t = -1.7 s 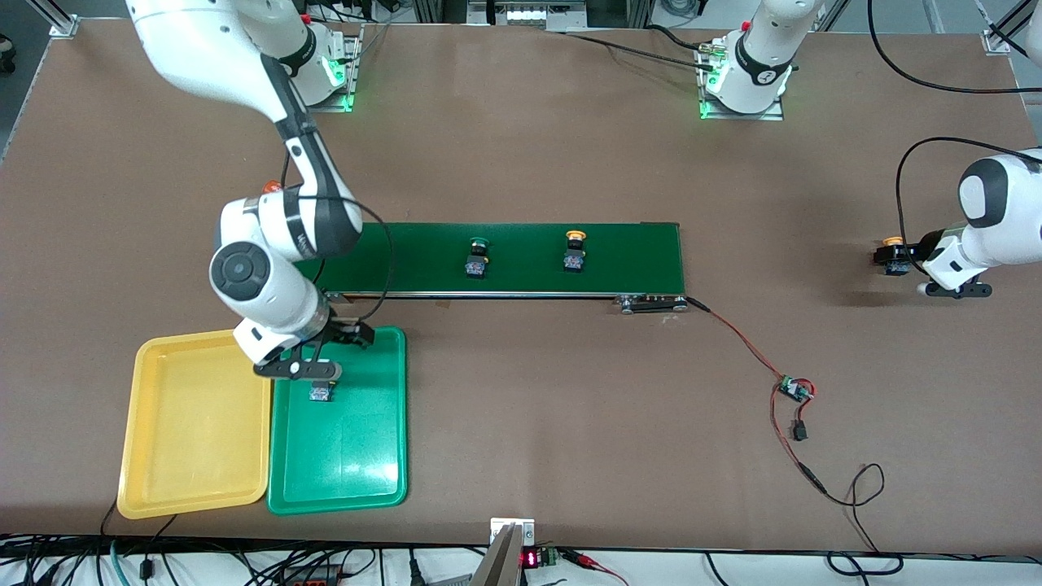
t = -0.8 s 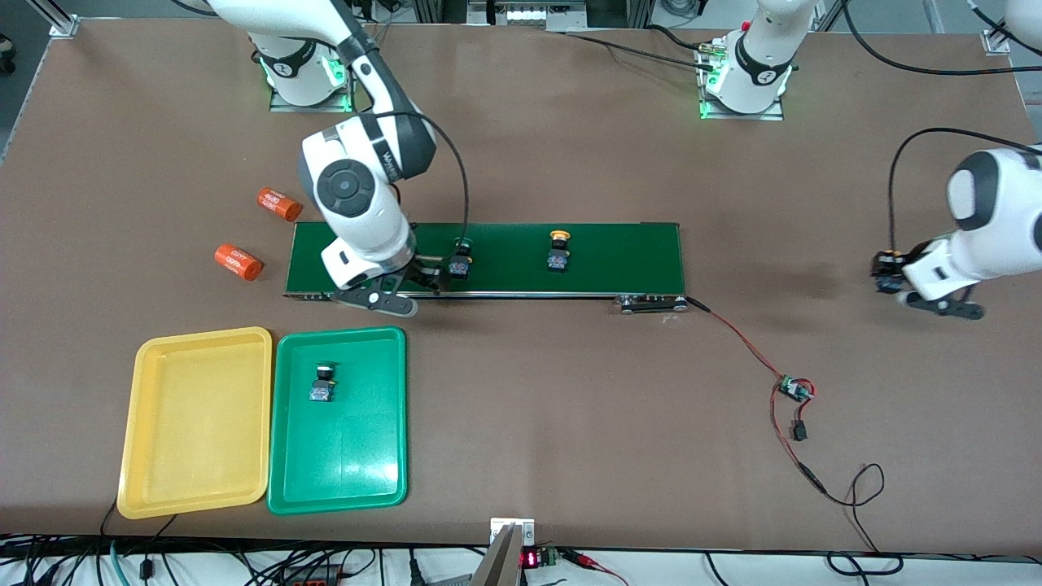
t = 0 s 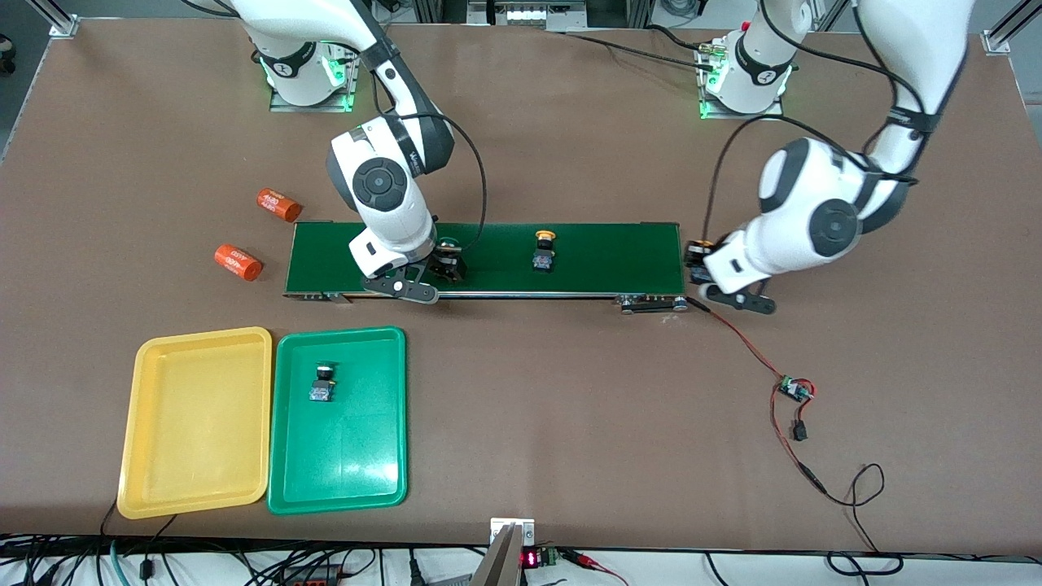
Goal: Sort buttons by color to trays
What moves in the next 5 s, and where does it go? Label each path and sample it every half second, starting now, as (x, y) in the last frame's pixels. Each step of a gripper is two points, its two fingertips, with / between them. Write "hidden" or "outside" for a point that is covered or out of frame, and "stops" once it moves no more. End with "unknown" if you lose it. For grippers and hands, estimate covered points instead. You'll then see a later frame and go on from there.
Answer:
green push button: (448, 260) (443, 260) (439, 260) (419, 261) (377, 296) (359, 342) (358, 363) (357, 371) stops
yellow push button: (544, 251) (535, 251) (525, 251) (517, 251) (509, 251) (500, 251) (491, 251) (481, 251) (473, 251) (464, 251) (455, 251)
yellow push button: (700, 260) (661, 259) (643, 261) (640, 265) (632, 265) (623, 265) (614, 265) (605, 265) (596, 265) (587, 265) (579, 265)
robot's left gripper: (685, 262)/(704, 266) (635, 249)/(654, 251) (634, 264)/(652, 266) (631, 264)/(668, 267) (706, 286)/(753, 283) (785, 295)/(836, 290) (856, 281)/(915, 275) (894, 272)/(955, 265) (900, 249)/(963, 243) (896, 239)/(960, 234) (899, 239)/(962, 233)
robot's right gripper: (407, 271)/(450, 280) (408, 272)/(449, 281) (413, 268)/(437, 273) (403, 265)/(422, 269) (357, 305)/(378, 308) (335, 361)/(355, 364) (348, 376)/(367, 378) (340, 377)/(361, 380) (333, 375)/(372, 379) (326, 341)/(374, 346) (336, 280)/(382, 286)

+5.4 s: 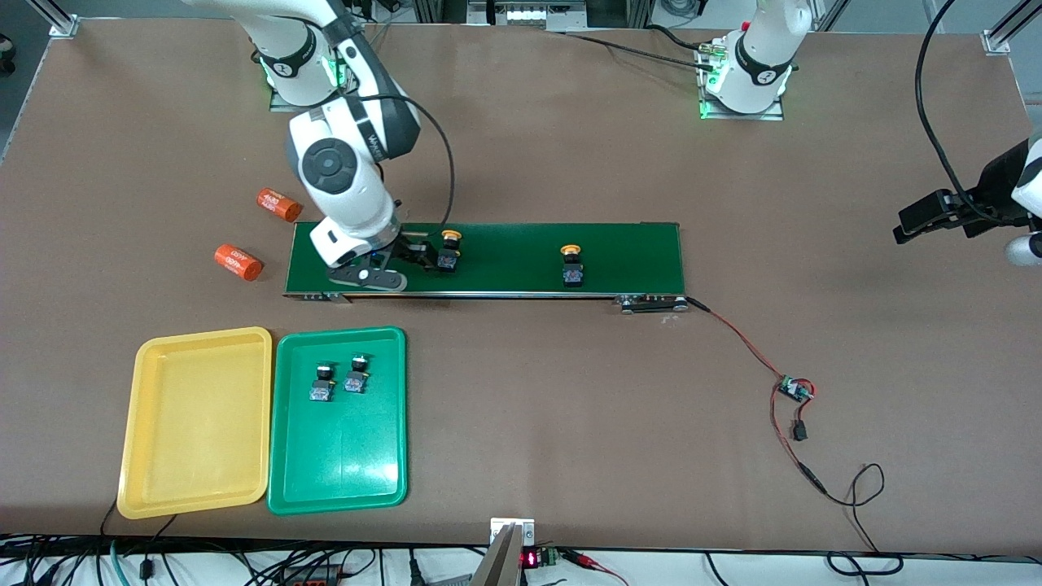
yellow push button: (448, 251) (440, 251) (438, 249) (431, 250) (410, 258) (308, 301) (242, 328) (204, 356) (194, 374) stops
yellow push button: (571, 265) (563, 265) (554, 265) (546, 265) (536, 265) (527, 265) (518, 265) (509, 265) (499, 265) (490, 265) (481, 265)
robot's right gripper: (379, 262)/(424, 269) (394, 256)/(437, 262) (401, 257)/(442, 263) (414, 263)/(436, 266) (402, 270)/(421, 273) (299, 321)/(320, 322) (234, 340)/(255, 340) (196, 367)/(217, 367) (186, 389)/(206, 389) (183, 388)/(218, 387) (213, 372)/(258, 375)

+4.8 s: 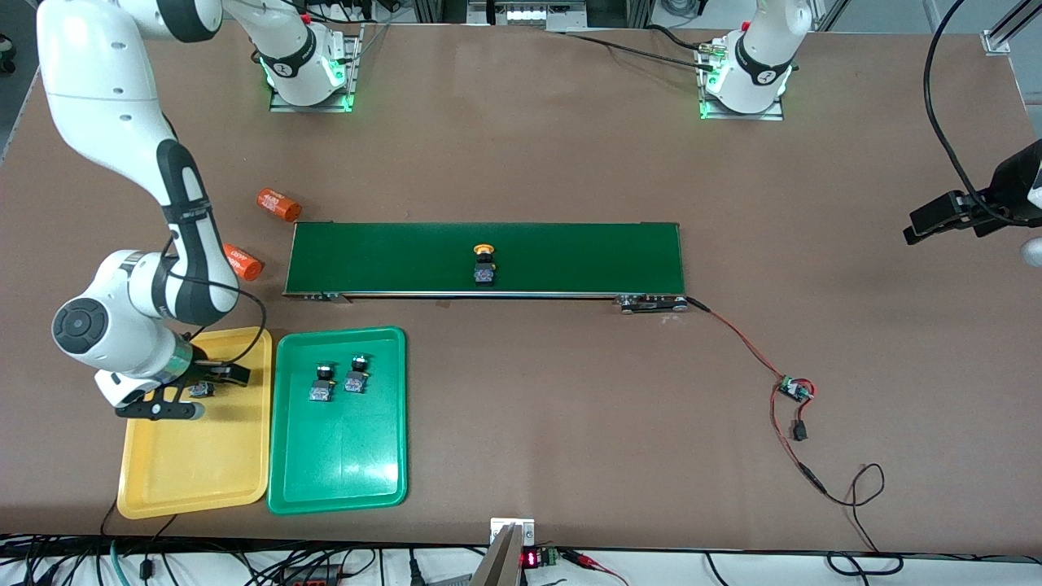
yellow push button: (484, 265) (475, 265) (465, 265) (456, 265) (447, 265) (430, 273) (413, 281) (395, 289) (322, 322) (243, 357) (232, 372)
robot's right gripper: (198, 380)/(243, 381) (257, 335)/(302, 341) (348, 287)/(391, 297) (390, 266)/(433, 275) (405, 257)/(447, 264) (413, 256)/(454, 261) (424, 263)/(439, 266) (396, 282)/(412, 284) (302, 321)/(319, 322) (237, 348)/(254, 349) (233, 370)/(250, 371)

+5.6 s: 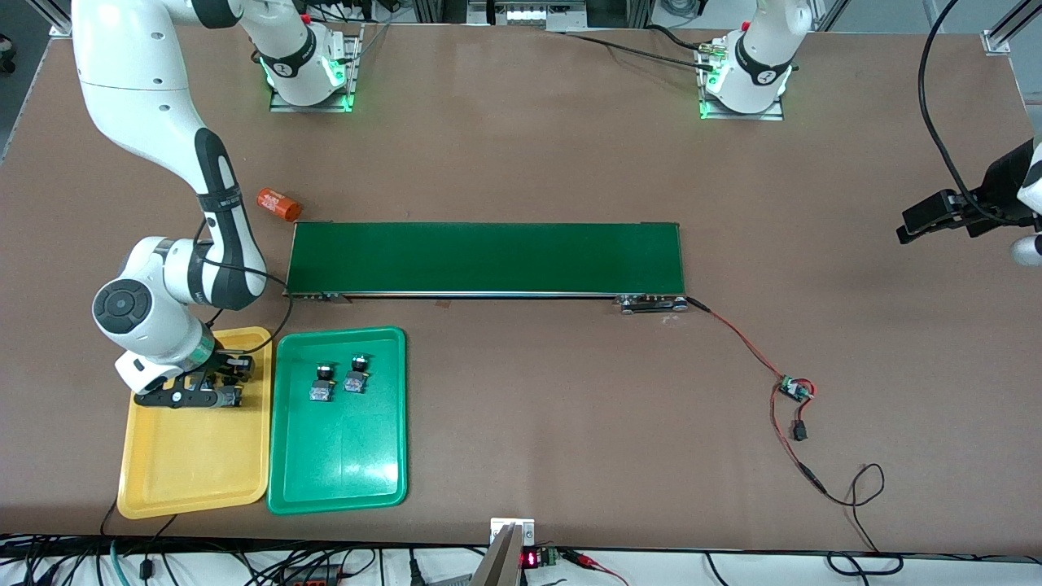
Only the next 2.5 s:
robot's right gripper: (213, 377)/(244, 378) (216, 376)/(264, 376) (188, 307)/(241, 307) (60, 219)/(128, 222) (87, 193)/(151, 196) (89, 192)/(152, 196)

